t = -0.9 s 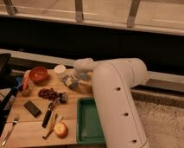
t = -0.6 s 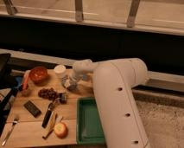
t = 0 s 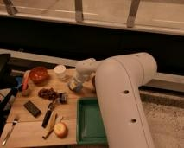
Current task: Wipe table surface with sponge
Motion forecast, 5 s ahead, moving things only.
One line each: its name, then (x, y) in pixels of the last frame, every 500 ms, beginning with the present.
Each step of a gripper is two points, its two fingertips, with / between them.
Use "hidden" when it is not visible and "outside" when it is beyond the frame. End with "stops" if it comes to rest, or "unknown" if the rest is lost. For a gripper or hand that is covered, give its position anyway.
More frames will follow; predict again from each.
blue sponge: (75, 86) (72, 81) (65, 85) (73, 87) (74, 86) (68, 85) (70, 87) (75, 87) (70, 84) (63, 84) (65, 87)
robot's right gripper: (76, 85)/(77, 85) (73, 81)/(74, 80) (67, 83)/(68, 83) (75, 87)/(75, 87) (78, 85)/(79, 84) (68, 84)/(68, 84) (69, 87)/(70, 86) (79, 87)/(79, 86) (74, 84)/(74, 83) (63, 83)/(64, 83) (67, 86)/(68, 86)

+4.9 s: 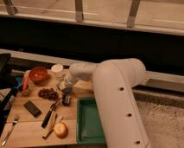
blue sponge: (64, 87) (70, 85) (70, 84) (69, 86) (70, 85) (72, 81) (67, 83) (68, 87) (75, 84) (70, 84) (66, 85)
robot's right gripper: (66, 86)/(66, 85) (73, 86)/(74, 85) (68, 81)/(69, 81) (65, 85)/(66, 84) (72, 84)/(73, 83) (73, 80)/(74, 79) (67, 83)/(68, 82) (69, 87)/(70, 86) (76, 84)/(77, 83) (67, 82)/(68, 82) (69, 84)/(70, 84)

